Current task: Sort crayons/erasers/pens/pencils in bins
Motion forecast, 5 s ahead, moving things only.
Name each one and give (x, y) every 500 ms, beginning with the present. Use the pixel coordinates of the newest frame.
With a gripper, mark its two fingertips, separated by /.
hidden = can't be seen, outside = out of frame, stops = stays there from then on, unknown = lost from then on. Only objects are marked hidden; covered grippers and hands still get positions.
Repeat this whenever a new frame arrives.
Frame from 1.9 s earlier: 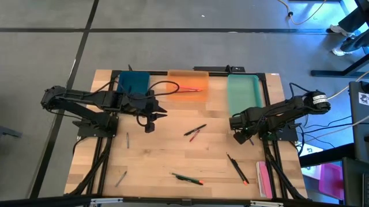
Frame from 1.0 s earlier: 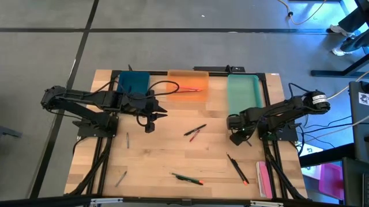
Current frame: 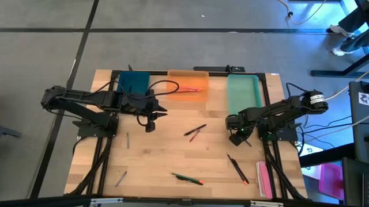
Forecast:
blue-gray crayon: (246, 141) (241, 140) (233, 133) (231, 114) (236, 97) (239, 95) (239, 97) stops
robot's left gripper: (167, 111)/(167, 114) (167, 111)/(167, 114) (167, 111)/(167, 114) (167, 111)/(167, 114) (167, 107)/(167, 110) (167, 107)/(167, 110) (167, 107)/(167, 110) (166, 106)/(167, 109) (162, 105)/(163, 108) (146, 116)/(147, 117) (140, 135)/(143, 136)
robot's right gripper: (243, 138)/(244, 137) (238, 137)/(239, 137) (227, 134)/(228, 134) (225, 108)/(226, 107) (235, 92)/(236, 91) (238, 91)/(239, 91) (238, 95)/(239, 95) (236, 95)/(238, 94) (234, 89)/(236, 88) (217, 101)/(217, 99) (211, 110)/(211, 107)

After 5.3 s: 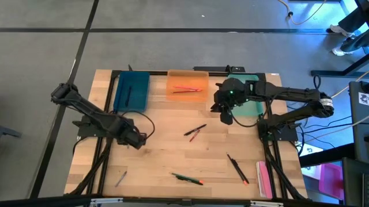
gray crayon: (127, 140) hidden hidden hidden hidden hidden hidden (168, 122) (170, 120) stops
robot's left gripper: (129, 143)/(132, 143) (126, 143)/(129, 143) (127, 144)/(129, 144) (127, 144)/(129, 144) (128, 145)/(128, 145) (144, 146)/(144, 146) (160, 133)/(160, 133) (166, 126)/(166, 126) (167, 124)/(167, 124) stops
robot's right gripper: (211, 112)/(211, 109) (211, 112)/(211, 109) (211, 112)/(211, 109) (211, 112)/(211, 109) (211, 112)/(211, 109) (210, 111)/(210, 108) (200, 117)/(199, 113) (183, 121)/(181, 115) (175, 121)/(174, 116) (170, 121)/(168, 116) (169, 121)/(168, 119)

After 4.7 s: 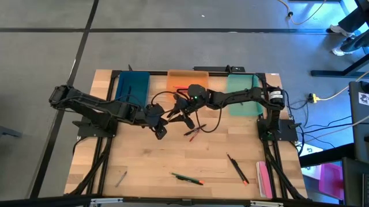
gray crayon: (170, 118) (170, 118) (171, 116) (173, 112) (175, 109) hidden hidden hidden hidden (234, 101) hidden
robot's left gripper: (168, 123)/(168, 123) (167, 122)/(167, 122) (167, 121)/(168, 123) (167, 122)/(168, 125) (163, 118)/(165, 121) (163, 115)/(165, 118) (163, 113)/(165, 116) (167, 110)/(168, 113) (167, 110)/(168, 113) (165, 111)/(167, 114) (155, 119)/(157, 121)
robot's right gripper: (169, 122)/(167, 118) (169, 120)/(168, 119) (169, 120)/(168, 119) (169, 118)/(169, 117) (179, 104)/(178, 103) (211, 90)/(212, 89) (234, 92)/(236, 91) (237, 100)/(238, 99) (236, 101)/(238, 100) (236, 100)/(239, 99) (227, 101)/(228, 98)

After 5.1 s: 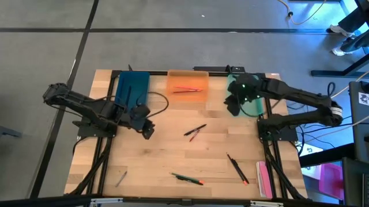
gray crayon: (121, 179) (121, 179) (121, 179) hidden hidden hidden hidden hidden hidden (171, 120) (178, 112)
robot's left gripper: (152, 123)/(154, 126) (139, 148)/(142, 150) (129, 167)/(132, 169) (123, 173)/(126, 175) (123, 173)/(126, 175) (124, 174)/(126, 175) (127, 174)/(127, 174) (141, 165)/(141, 165) (156, 141)/(156, 141) (170, 121)/(170, 121) (182, 107)/(182, 107)
robot's right gripper: (224, 104)/(225, 100) (214, 117)/(213, 113) (213, 117)/(212, 113) (213, 117)/(212, 113) (213, 117)/(212, 113) (213, 117)/(212, 113) (213, 117)/(212, 113) (213, 117)/(212, 113) (212, 116)/(211, 112) (198, 116)/(198, 112) (187, 118)/(186, 114)

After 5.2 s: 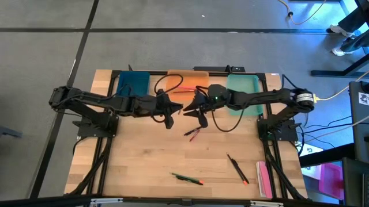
gray crayon: (181, 108) (181, 108) (181, 108) (181, 108) (181, 108) (181, 107) (204, 93) hidden hidden hidden hidden
robot's left gripper: (182, 107)/(182, 107) (182, 107)/(182, 107) (182, 107)/(182, 107) (182, 107)/(182, 107) (182, 106)/(182, 106) (181, 102)/(182, 106) (178, 99)/(180, 103) stops
robot's right gripper: (184, 115)/(183, 111) (181, 113)/(180, 109) (178, 113)/(178, 109) (178, 112)/(178, 110) (178, 112)/(178, 111) (179, 111)/(179, 110) (200, 97)/(200, 96) (235, 96)/(236, 95) (238, 99)/(239, 98) (236, 101)/(238, 100) (234, 99)/(238, 97)

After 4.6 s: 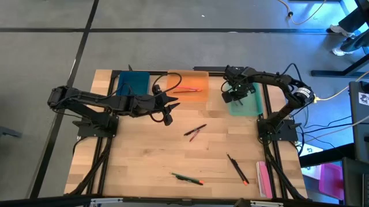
black pen: (195, 130) (195, 130) (195, 130) (195, 130) (195, 130) (196, 130) (198, 132) (197, 130) (197, 130) (193, 119) (175, 105)
robot's left gripper: (178, 99)/(180, 103) (177, 101)/(178, 104) (178, 114)/(178, 117) (181, 128)/(181, 131) (187, 132)/(187, 135) (188, 134)/(188, 137) (187, 132)/(188, 135) (187, 132)/(187, 133) (189, 133)/(189, 133) (186, 126)/(186, 126) (168, 109)/(168, 109)
robot's right gripper: (235, 101)/(238, 100) (233, 99)/(236, 97) (220, 106)/(222, 103) (218, 113)/(219, 109) stops

